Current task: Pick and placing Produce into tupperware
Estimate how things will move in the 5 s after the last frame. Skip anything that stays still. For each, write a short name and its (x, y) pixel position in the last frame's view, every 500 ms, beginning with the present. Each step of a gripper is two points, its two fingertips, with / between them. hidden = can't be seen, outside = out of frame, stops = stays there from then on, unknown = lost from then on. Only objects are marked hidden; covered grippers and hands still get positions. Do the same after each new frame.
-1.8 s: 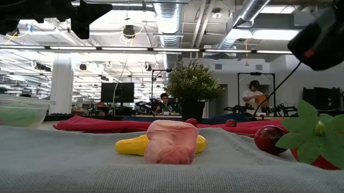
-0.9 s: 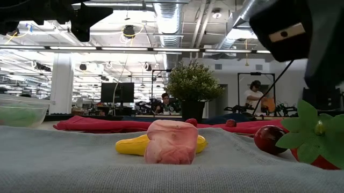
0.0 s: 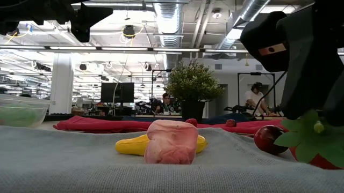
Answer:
toy strawberry with green leaves: (317, 140) (312, 122) (307, 105) (282, 73) (198, 2) hidden hidden hidden hidden hidden hidden
glossy dark red fruit: (271, 140) (277, 140) (283, 140) (288, 140) stops
pink toy meat: (171, 143) (179, 143) (187, 143) (194, 143) stops
yellow toy vegetable: (162, 145) (168, 145) (173, 145) (178, 145) stops
robot's left gripper: (113, 9)/outside (113, 9)/outside (113, 9)/outside (113, 9)/outside (113, 9)/outside outside outside outside outside outside outside
robot's right gripper: (338, 123)/(290, 115) outside/(298, 148) (324, 157)/(318, 156) (247, 43)/(245, 44) outside outside outside outside outside outside outside

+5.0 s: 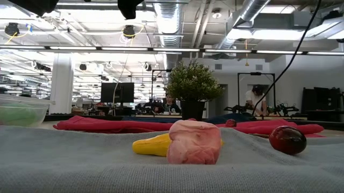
toy strawberry with green leaves: hidden hidden hidden hidden hidden (75, 10) (41, 51) (20, 61) hidden hidden hidden
robot's left gripper: outside outside outside outside outside (90, 14)/(88, 3) (47, 66)/(45, 59) (20, 76)/(17, 68) (19, 77)/(15, 67) (58, 61)/(56, 46) (102, 4)/outside
robot's right gripper: outside outside outside outside outside outside (192, 6)/(191, 8) (196, 2)/(195, 4) outside outside/(204, 0) outside

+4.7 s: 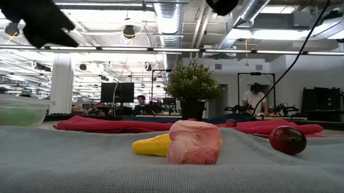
small red cherry: (231, 124) (231, 124) (231, 124) (231, 124) (231, 124) (231, 124) (225, 124) (223, 124) (222, 124) (216, 124) (213, 124)
small red cherry: (191, 123) (191, 123) (191, 123) (191, 123) (191, 123) (191, 123) (191, 123) (191, 123) (191, 123) (187, 123) (184, 123)
robot's left gripper: (78, 45)/(73, 30) outside (134, 18)/outside (134, 13)/outside stops
robot's right gripper: outside outside (253, 58)/(253, 58) (249, 96)/(249, 98) (232, 104)/(232, 105) (232, 114)/(232, 114) (233, 121)/(233, 121) (227, 120)/(227, 119) (222, 114)/(222, 114) (219, 133)/(219, 131) (210, 130)/(210, 127)

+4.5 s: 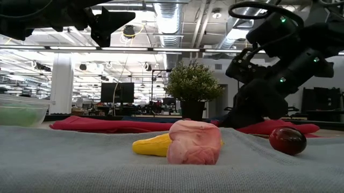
small red cherry: (216, 124) (213, 124) (210, 124) (207, 123) (204, 120) (193, 107) (177, 69) (167, 35) (164, 24) stops
small red cherry: (187, 123) (184, 123) (181, 123) stops
robot's left gripper: (135, 13)/outside (135, 13)/outside (135, 13)/outside (135, 13)/outside (135, 13)/outside (135, 13)/outside (135, 15)/outside (138, 11)/outside (153, 14)/outside (156, 21)/(155, 8) (155, 25)/(154, 17)
robot's right gripper: (219, 133)/(219, 131) (210, 130)/(210, 127) (209, 129)/(208, 126) (208, 129)/(208, 128) (205, 125)/(205, 124) (194, 111)/(194, 111) (175, 79)/(176, 79) (165, 31)/(166, 33) (164, 28)/(165, 30) (165, 24)/(166, 26) (165, 25)/(166, 27)

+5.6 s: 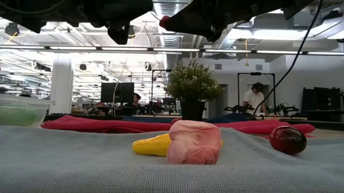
small red cherry: (166, 22) (166, 23) (166, 22) (166, 21) (166, 21) (166, 22) (167, 23) (155, 25) (113, 48) (64, 78) (37, 83)
robot's left gripper: (153, 5)/(153, 5) (155, 14)/(155, 13) (156, 24)/(155, 14) (156, 30)/(156, 20) (156, 25)/(155, 18) (156, 18)/(156, 18) (156, 18)/(156, 18) (152, 25)/(152, 25) (110, 36)/(110, 36) (57, 72)/(57, 72) (24, 76)/(24, 76)
robot's right gripper: (165, 25)/(166, 27) (165, 25)/(166, 27) (165, 24)/(166, 27) (165, 24)/(166, 26) (165, 24)/(166, 26) (165, 24)/(166, 26) (165, 19)/(167, 24) (171, 24)/(178, 34) (197, 46)/(201, 54) (205, 51)/(207, 59) (207, 49)/(208, 57)

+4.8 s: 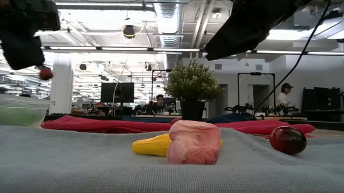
small red cherry: (46, 74) (24, 96) (28, 99) (31, 102) stops
glossy dark red fruit: (288, 140) (288, 140) (288, 140) (288, 140) (288, 140) (288, 140) (288, 140) (288, 140) (288, 140) (301, 143) (331, 150)
pink toy meat: (194, 143) (194, 143) (194, 143) (194, 143) (194, 143) (194, 143) (194, 143) (194, 143) (194, 143) (194, 143) (191, 150)
robot's left gripper: (40, 65)/(40, 65) (20, 81)/(19, 81) (58, 62)/(58, 62) outside outside outside outside outside outside stops
robot's right gripper: (206, 51)/(207, 58) (208, 48)/(208, 57) (208, 50)/(209, 59) (205, 75)/(209, 81) (235, 126)/(234, 124) (251, 109)/(248, 120) (258, 100)/(258, 117) (255, 97)/(258, 116) (250, 113)/(253, 129) (257, 148)/(261, 154) (264, 143)/(263, 145)

